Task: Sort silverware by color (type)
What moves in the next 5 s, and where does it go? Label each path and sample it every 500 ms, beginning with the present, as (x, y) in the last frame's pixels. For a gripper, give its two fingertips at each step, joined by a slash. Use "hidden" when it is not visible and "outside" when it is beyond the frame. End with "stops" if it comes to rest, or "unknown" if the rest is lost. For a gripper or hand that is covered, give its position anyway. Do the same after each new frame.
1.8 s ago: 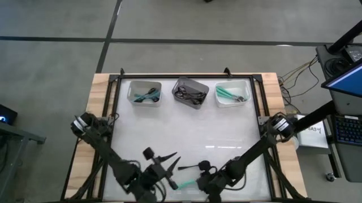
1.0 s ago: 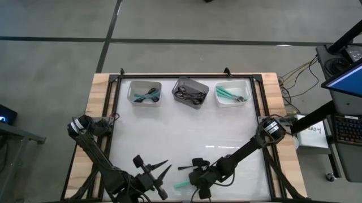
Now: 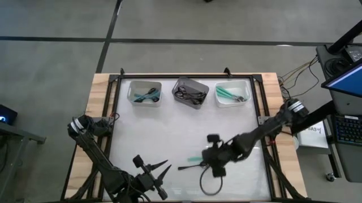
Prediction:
silver spoon with mint green handle: (206, 158) (225, 113) (233, 95) stops
black spoon: (195, 166) (195, 166) (195, 166) (195, 166) (195, 166) (195, 166) (195, 166) (195, 166) (194, 165) (194, 163) (193, 157)
robot's left gripper: (168, 161)/(171, 164) (168, 161)/(171, 164) (169, 160)/(171, 163) (169, 160)/(171, 163) (169, 160)/(171, 163) (169, 160)/(171, 163) (169, 161)/(171, 164) (166, 165)/(169, 169) (164, 169)/(166, 172) stops
robot's right gripper: (206, 160)/(206, 159) (223, 118)/(223, 118) (233, 93)/(234, 92) (229, 96)/(232, 94) (224, 103)/(225, 102) (213, 143)/(213, 140) (207, 167)/(206, 164) (198, 171)/(197, 168) (194, 165)/(193, 163) (196, 164)/(195, 162) (194, 158)/(194, 157)

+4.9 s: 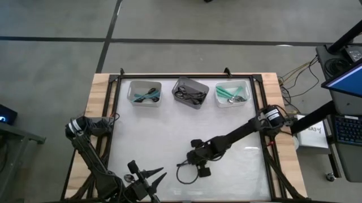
black spoon: (193, 162) (193, 135) (192, 108) (191, 92) stops
black spoon: (139, 183) (139, 183) (139, 183) (139, 183) (139, 183) (139, 183) (139, 183) (139, 183) (141, 181) (150, 166) (164, 140)
robot's left gripper: (164, 169)/(166, 172) (163, 169)/(166, 172) (163, 169)/(166, 172) (163, 169)/(166, 172) (168, 174)/(170, 178) (141, 187)/(142, 191) (136, 186)/(135, 190) (139, 181)/(139, 185) (138, 184)/(138, 185) (149, 175)/(149, 175) (166, 135)/(166, 135)
robot's right gripper: (194, 161)/(194, 161) (187, 135)/(187, 135) (190, 94)/(190, 94) (192, 92)/(192, 91) (193, 99)/(194, 96) (194, 121)/(195, 118) (195, 126)/(195, 123) (195, 126)/(195, 123) (195, 126)/(195, 123) (200, 124)/(200, 122) (208, 134)/(208, 131)

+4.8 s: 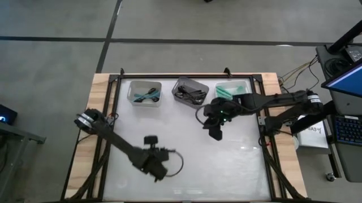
black spoon: (158, 151) (173, 124) (187, 98) (190, 94) hidden (190, 95) stops
robot's left gripper: (159, 153)/(159, 153) (178, 114)/(178, 114) (190, 83)/(190, 83) (190, 82)/(190, 83) (201, 95)/(202, 98) (209, 117)/(209, 121) (193, 123)/(194, 126) (170, 122)/(171, 125) (158, 127)/(158, 130) (154, 133)/(154, 136) (152, 137)/(152, 139)
robot's right gripper: (203, 127)/(203, 125) (212, 141)/(212, 138) (212, 140)/(212, 137) (216, 141)/(216, 139) (216, 138)/(215, 136) (220, 135)/(220, 133) (221, 134)/(221, 132) stops

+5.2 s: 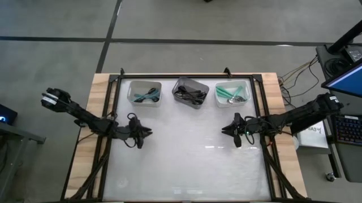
robot's left gripper: (152, 131)/(153, 133) (152, 130)/(153, 133) (152, 129)/(152, 131) (148, 122)/(148, 124) (140, 115)/(139, 116) (135, 112)/(134, 113) (133, 110)/(132, 111) (134, 111)/(132, 112) (135, 112)/(134, 113) (137, 113)/(136, 114) (138, 114)/(137, 115)
robot's right gripper: (222, 132)/(222, 130) (222, 132)/(222, 130) (222, 131)/(222, 129) (224, 128)/(224, 126) (227, 124)/(227, 122) (232, 121)/(231, 119) (232, 121)/(231, 119) (231, 113)/(231, 111) (231, 104)/(231, 103) stops

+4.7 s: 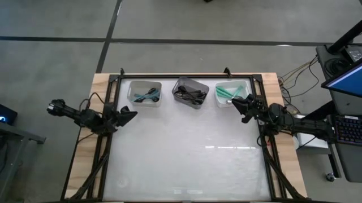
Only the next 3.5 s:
robot's left gripper: (137, 113)/(136, 115) (139, 114)/(138, 116) (141, 116)/(140, 117) (143, 117)/(142, 119) (144, 119)/(144, 120) (146, 120)/(145, 121) stops

